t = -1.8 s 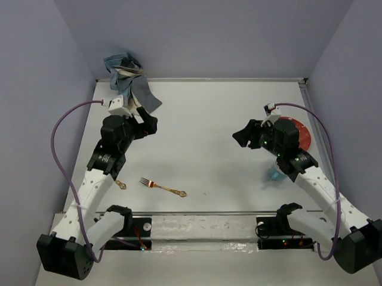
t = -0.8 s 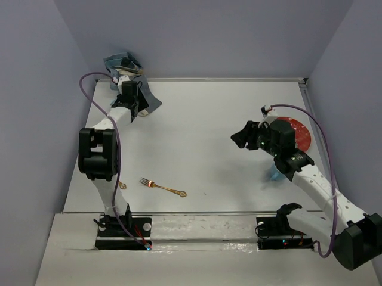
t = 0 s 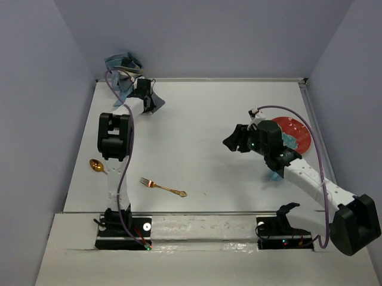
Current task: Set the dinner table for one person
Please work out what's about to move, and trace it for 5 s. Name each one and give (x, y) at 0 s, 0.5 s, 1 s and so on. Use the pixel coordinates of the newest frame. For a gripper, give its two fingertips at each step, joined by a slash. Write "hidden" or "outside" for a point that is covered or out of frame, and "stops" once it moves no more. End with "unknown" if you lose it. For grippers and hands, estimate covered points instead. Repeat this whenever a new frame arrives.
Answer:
striped cloth placemat: (133, 85) (164, 101) (183, 111) (183, 111) (182, 111) (182, 111) (181, 111) (187, 113) (190, 114) (185, 117) (186, 91)
robot's left gripper: (150, 109)/(150, 109) (204, 129)/(204, 129) (193, 119)/(204, 117) (175, 136)/(187, 135) (180, 134)/(193, 136) (181, 131)/(193, 134) (185, 131)/(185, 131) (168, 118)/(168, 118) (137, 82)/(137, 82) (109, 68)/(109, 68) (117, 71)/(117, 71)
robot's right gripper: (222, 142)/(230, 141) (231, 133)/(241, 134) (236, 134)/(244, 135) (222, 133)/(229, 135) (218, 129)/(225, 130) (219, 127)/(222, 128) (221, 128)/(221, 128) (227, 122)/(227, 122) (258, 92)/(258, 92) (273, 81)/(273, 81) (257, 60)/(257, 60)

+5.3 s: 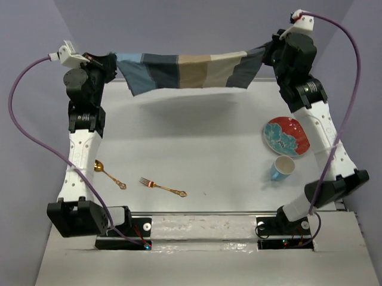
striped cloth placemat: (189, 71) (194, 119) (195, 126) (194, 128) (194, 131) (194, 134) stops
light blue mug: (282, 169) (282, 169) (282, 169) (282, 169) (282, 169) (282, 169) (282, 169) (282, 169) (282, 169) (282, 169) (279, 156)
robot's left gripper: (113, 55)/(113, 55) (138, 136)/(138, 136) (136, 147)/(136, 147) (133, 152)/(133, 152) (131, 154)/(133, 151) (123, 140)/(135, 130) (140, 129)/(157, 130) (155, 145)/(171, 157) (154, 149)/(170, 163) stops
robot's right gripper: (269, 46)/(269, 46) (250, 139)/(250, 139) (251, 156)/(251, 156) (252, 159)/(252, 159) (250, 164)/(250, 164) (248, 153)/(254, 155) (258, 145)/(272, 150) (270, 154)/(283, 160) (272, 158)/(278, 161) (274, 160)/(277, 161) (276, 149)/(276, 149)

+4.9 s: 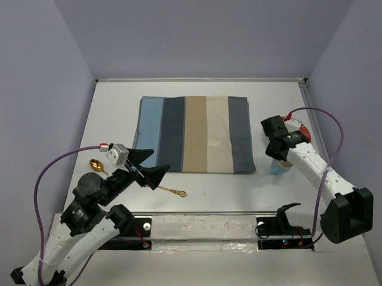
light blue mug: (282, 163) (257, 107) (238, 97) (238, 98) (238, 101) (238, 101) (238, 101) (238, 101) (238, 101) (238, 101) hidden
red and teal plate: (287, 136) (287, 136) (287, 136) (287, 136) (287, 136) (287, 136) (287, 136) (287, 136) (287, 136) (284, 137) (251, 107)
robot's left gripper: (154, 150)/(170, 164) (153, 148)/(170, 160) (150, 146)/(168, 156) (150, 145)/(168, 155) (150, 145)/(168, 155) (150, 145)/(168, 155) (150, 147)/(167, 158) (150, 148)/(167, 159) (150, 148)/(167, 159) (150, 146)/(168, 156) (150, 144)/(168, 152)
robot's right gripper: (276, 154)/(276, 154) (251, 98)/(251, 98) (233, 90)/(233, 90) (231, 93)/(231, 93) (231, 99)/(231, 99) (228, 98)/(240, 96) (284, 129)/(291, 136) (300, 147)/(303, 157) (292, 151)/(292, 156) (291, 150)/(291, 150) (266, 120)/(266, 120)

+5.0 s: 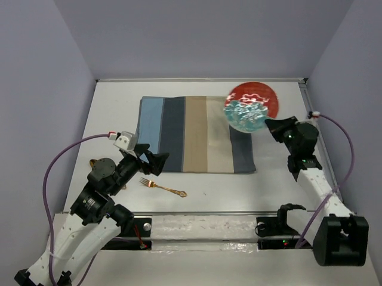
red and teal plate: (251, 107) (188, 136) (187, 128) (186, 131) stops
gold fork: (162, 187) (162, 187) (162, 187) (162, 187) (162, 187) (162, 187) (162, 188) (174, 163) (177, 137) (156, 128) (153, 133)
robot's left gripper: (150, 144)/(168, 152) (147, 142)/(166, 149) (147, 143)/(166, 149) (147, 143)/(166, 149) (147, 142)/(166, 148) (124, 141)/(145, 139) (106, 145)/(126, 135) (106, 145)/(126, 135) (116, 142)/(137, 136) (121, 143)/(143, 138) (120, 143)/(142, 139)
robot's right gripper: (266, 120)/(266, 120) (206, 136)/(206, 136) (203, 130)/(203, 130) (197, 132)/(203, 135) (198, 142)/(208, 143) (161, 185)/(168, 176) (162, 188)/(162, 188) (172, 172)/(172, 172) (182, 138)/(182, 138) (157, 128)/(157, 128) (155, 132)/(155, 132)

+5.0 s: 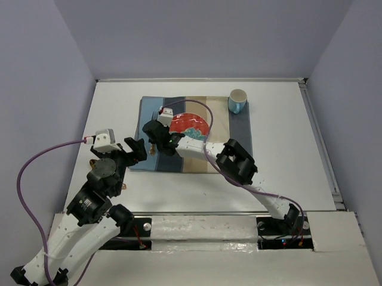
gold spoon: (107, 173) (107, 173) (107, 173) (107, 173) (107, 173) (106, 173) (105, 172) (106, 169) (108, 166) (109, 166) (110, 164)
robot's left gripper: (120, 143)/(142, 139) (120, 143)/(142, 139) (110, 144)/(131, 136) (106, 157)/(124, 143) (100, 174)/(111, 159) (102, 177)/(109, 169) (99, 171)/(99, 170) (100, 165)/(100, 165) (104, 157)/(104, 157) (105, 168)/(111, 160) (108, 163)/(108, 163)
robot's right gripper: (154, 132)/(154, 132) (150, 134)/(157, 135) (135, 143)/(142, 140) (154, 157)/(160, 154) (171, 159)/(177, 156) (177, 155)/(183, 151) (183, 154)/(189, 150) (188, 149)/(194, 146) (194, 142)/(200, 140) (191, 148)/(197, 145) (190, 150)/(195, 147)

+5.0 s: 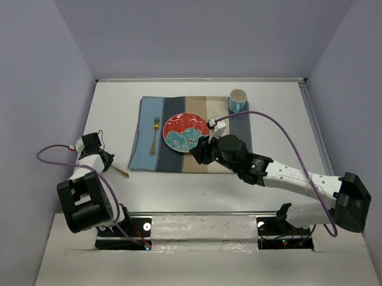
gold spoon: (110, 165) (116, 146) (152, 139) (173, 138) (176, 141) (181, 142) (208, 129) (220, 127) stops
robot's left gripper: (108, 163)/(108, 163) (112, 140)/(112, 140) (160, 133)/(160, 133) (174, 135)/(174, 135) (176, 137)/(176, 137) (173, 133)/(182, 129) (160, 121)/(176, 118) (143, 128)/(163, 129) (143, 129)/(164, 132) stops
robot's right gripper: (190, 149)/(195, 147) (179, 159)/(187, 153) (170, 161)/(181, 150) (175, 155)/(183, 149) (180, 149)/(180, 149) (184, 150)/(184, 150) (208, 140)/(208, 140) (219, 137)/(219, 137) (214, 135)/(214, 135) (215, 135)/(215, 135) (216, 137)/(216, 137)

